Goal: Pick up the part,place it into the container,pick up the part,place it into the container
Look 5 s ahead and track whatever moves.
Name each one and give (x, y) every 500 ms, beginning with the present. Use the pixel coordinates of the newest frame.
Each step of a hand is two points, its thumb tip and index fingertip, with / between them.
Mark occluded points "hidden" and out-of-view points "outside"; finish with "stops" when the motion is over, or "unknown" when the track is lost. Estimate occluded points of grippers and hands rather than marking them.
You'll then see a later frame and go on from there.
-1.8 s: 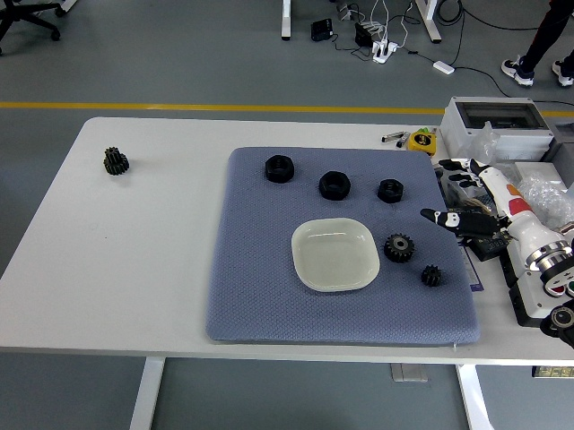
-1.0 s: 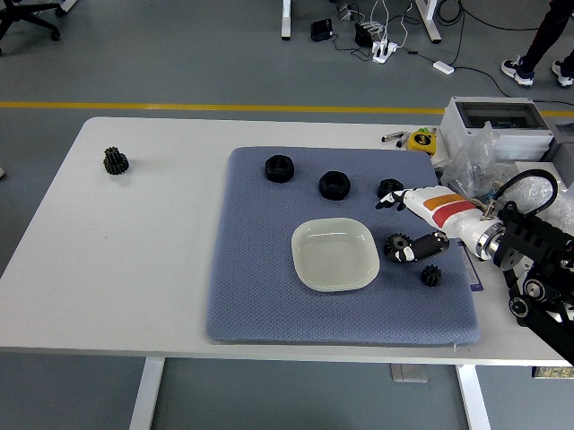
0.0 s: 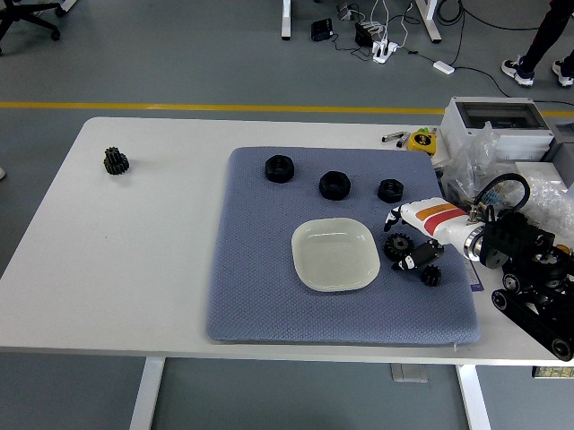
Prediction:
large black gear: (399, 248) (400, 248) (399, 242) (379, 233) (349, 247) (332, 262) stops
white five-fingered robot hand: (393, 267)/(386, 229) (392, 264)/(388, 236) (388, 259)/(386, 235) (368, 250)/(365, 225) (340, 266)/(333, 239) (331, 281)/(312, 245) (340, 267)/(318, 212) (374, 261)/(359, 206) (406, 277)/(396, 234) (422, 286)/(417, 249) (427, 280)/(423, 257)

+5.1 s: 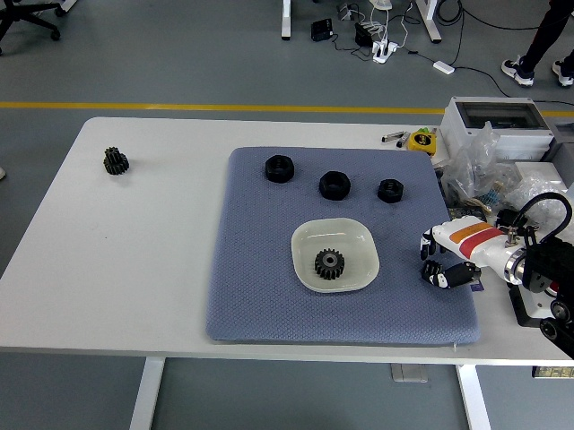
small black gear: (431, 271) (432, 273) (432, 274) (431, 276) (434, 280) (435, 281) (421, 265) (365, 252) (332, 254) (327, 256) (328, 258)
white five-fingered robot hand: (427, 279)/(423, 258) (427, 281)/(424, 264) (424, 283)/(422, 267) (423, 283)/(419, 267) (424, 286)/(419, 269) (425, 288)/(420, 270) (410, 273)/(405, 255) (356, 264)/(349, 247) (325, 268)/(315, 250) (320, 270)/(311, 252) (320, 277)/(309, 248)

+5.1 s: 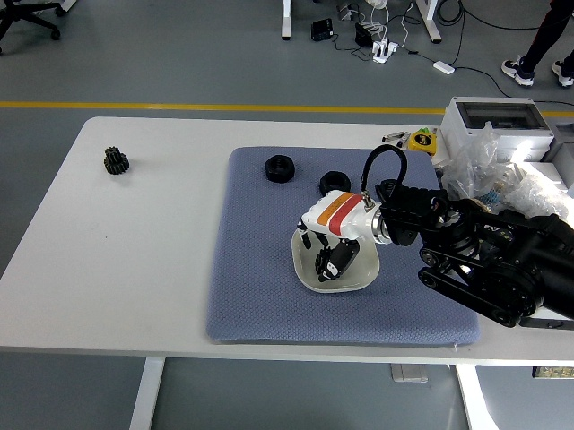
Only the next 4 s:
white five-fingered robot hand: (320, 279)/(309, 247) (344, 241)/(336, 199) (403, 156)/(417, 125) (466, 185)/(467, 156) (488, 181)/(468, 184) (496, 183)/(475, 186) (499, 179)/(478, 181) stops

